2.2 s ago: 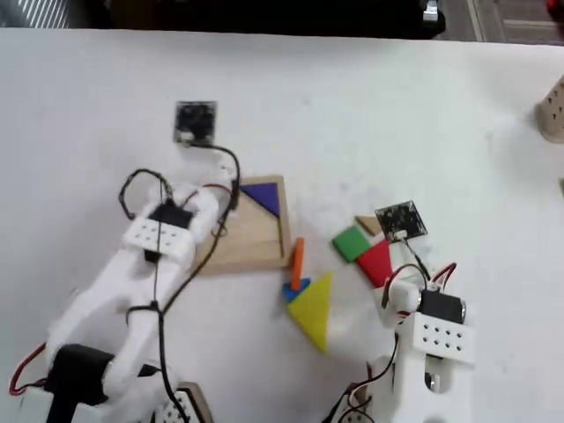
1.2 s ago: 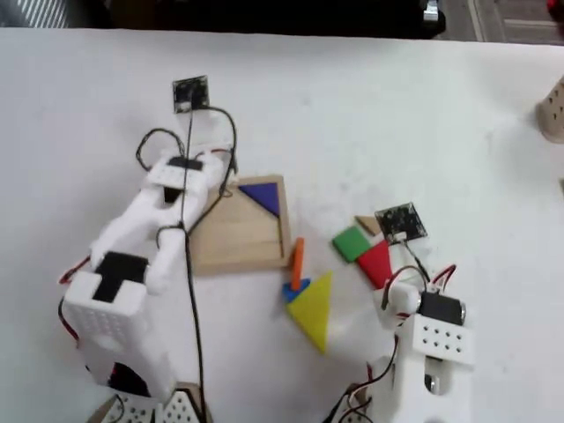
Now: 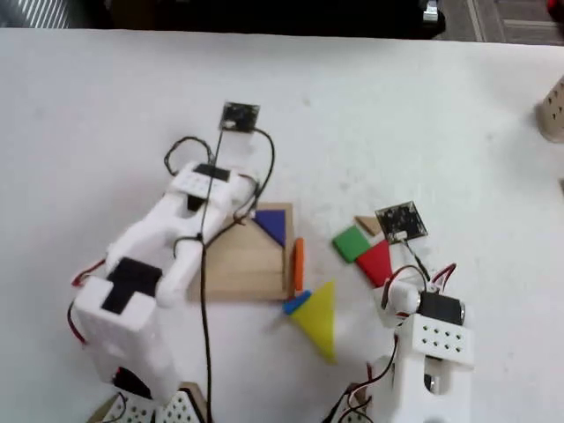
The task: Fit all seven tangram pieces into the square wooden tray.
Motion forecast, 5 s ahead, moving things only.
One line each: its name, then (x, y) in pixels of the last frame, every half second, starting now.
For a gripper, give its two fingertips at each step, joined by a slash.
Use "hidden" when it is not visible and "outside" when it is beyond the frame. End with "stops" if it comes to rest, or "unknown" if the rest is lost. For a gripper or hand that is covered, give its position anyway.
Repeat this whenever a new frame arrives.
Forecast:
small blue triangle: (297, 302) (298, 304) (299, 305) (299, 305) hidden (299, 305) (297, 305) hidden hidden hidden (220, 198)
orange parallelogram: (299, 264) (299, 264) (299, 264) (299, 264) (299, 264) (299, 264) (297, 262) (302, 256) (306, 251) (309, 251) (312, 251)
left gripper: (238, 204)/(251, 207) (189, 183)/(203, 183) (178, 177)/(194, 177) (173, 175)/(188, 174) (168, 172)/(184, 170) (175, 175)/(190, 174) (175, 172)/(191, 171) (172, 170)/(188, 168) (167, 168)/(183, 166) (159, 168)/(176, 165) (153, 167)/(171, 164)
right gripper: (388, 304)/(403, 298) (388, 304)/(403, 298) (380, 304)/(395, 294) (351, 310)/(365, 280) (319, 319)/(324, 272) (302, 315)/(297, 286) (299, 312)/(295, 294) (302, 295)/(302, 280) (290, 271)/(292, 255) (249, 240)/(254, 224) (226, 217)/(236, 200)

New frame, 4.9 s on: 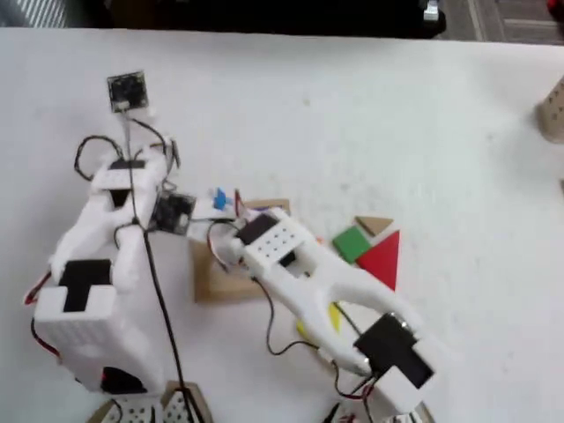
small blue triangle: (219, 199) (224, 195) (224, 195) (224, 195) (224, 195) (224, 195) (224, 195) (218, 208) (211, 236) stops
left gripper: (153, 167)/(171, 165) (153, 165)/(171, 162) (159, 160)/(180, 157) (178, 173)/(203, 172) (197, 186)/(226, 187) (210, 194)/(239, 197) (211, 194)/(237, 197) (211, 202)/(229, 204) (205, 207)/(226, 211) (201, 202)/(224, 207) (205, 212)/(231, 216)
right gripper: (217, 215)/(224, 198) (264, 225)/(284, 209) (324, 228)/(351, 218) (329, 228)/(355, 218) (334, 228)/(360, 218) stops

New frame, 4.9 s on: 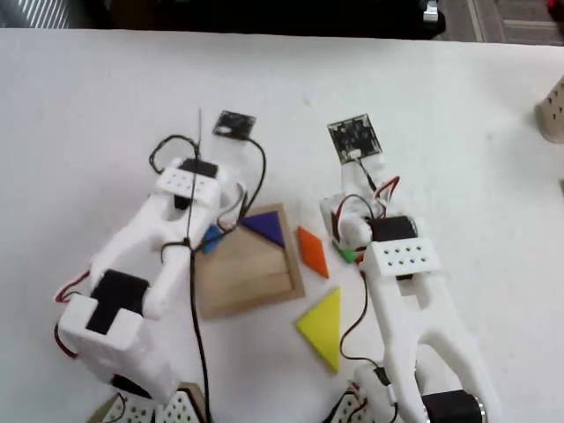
small blue triangle: (211, 236) (211, 236) (211, 236) (212, 239) hidden hidden (234, 230) (238, 228) hidden (220, 227) hidden
left gripper: (211, 215)/(237, 219) (179, 202)/(205, 203) (206, 232)/(234, 238) (200, 234)/(223, 239) (205, 230)/(227, 235) (225, 238)/(245, 245) (247, 254)/(265, 265) (245, 250)/(263, 261) (217, 246)/(236, 250) (206, 244)/(226, 248) (213, 246)/(233, 250)

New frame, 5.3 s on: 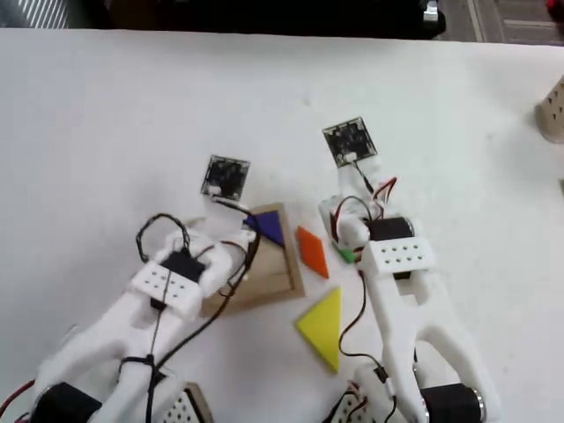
left gripper: (220, 247)/(241, 251) (218, 242)/(238, 247) (206, 237)/(227, 240) (180, 229)/(204, 228) (158, 215)/(183, 211) (149, 199)/(173, 194) (147, 196)/(172, 191) (143, 195)/(168, 189) (145, 194)/(168, 189) stops
right gripper: (337, 229)/(362, 220) (337, 229)/(362, 220) (339, 229)/(363, 220) (341, 229)/(366, 220) (345, 232)/(370, 223) (355, 238)/(381, 231) (354, 247)/(379, 239) (326, 258)/(348, 243) (315, 262)/(342, 246) (305, 266)/(335, 250) (303, 264)/(333, 250)

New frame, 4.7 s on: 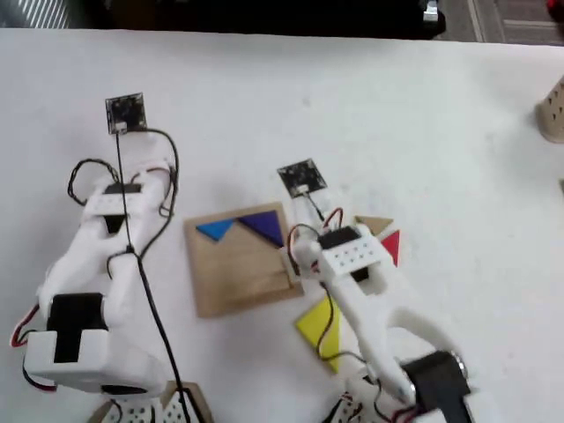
orange parallelogram: hidden hidden (316, 246) (317, 237) (316, 237) hidden hidden (314, 240) (317, 240) (327, 242) (336, 243)
right gripper: (300, 268)/(332, 251) (304, 262)/(333, 249) (311, 255)/(336, 246) (308, 264)/(330, 253) (309, 267)/(333, 256) (309, 249)/(336, 248) (302, 239)/(331, 243) (299, 236)/(329, 240) (301, 235)/(333, 237) (312, 234)/(347, 234) (323, 232)/(360, 230)

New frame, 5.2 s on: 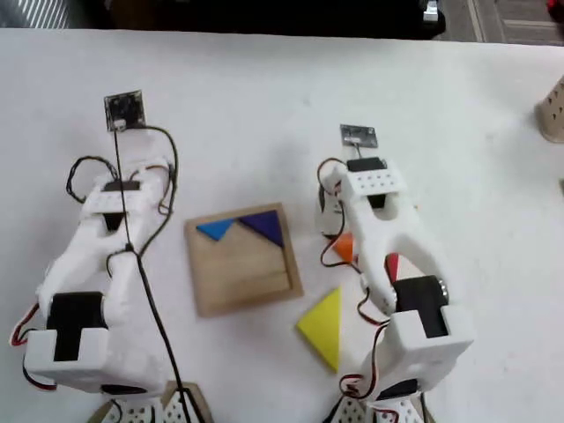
orange parallelogram: (339, 244) (339, 247) (339, 247) (338, 244) (339, 244) (339, 241) (319, 242) (295, 251) (271, 263) (269, 261) (267, 259)
left gripper: (148, 190)/(168, 187) (148, 190)/(168, 187) (148, 190)/(168, 187) (148, 190)/(168, 187) (148, 190)/(168, 187) (148, 190)/(168, 187) (148, 190)/(168, 187) (148, 190)/(168, 187) (148, 190)/(168, 187) (159, 202)/(180, 200) (169, 214)/(192, 213)
right gripper: (327, 232)/(366, 229) (320, 241)/(366, 229) (318, 242)/(365, 230) (318, 238)/(361, 232) (322, 236)/(360, 234) (324, 230)/(357, 234) (305, 234)/(335, 234) (282, 248)/(308, 240) (260, 267)/(283, 250) (311, 259)/(336, 248) (361, 251)/(389, 246)

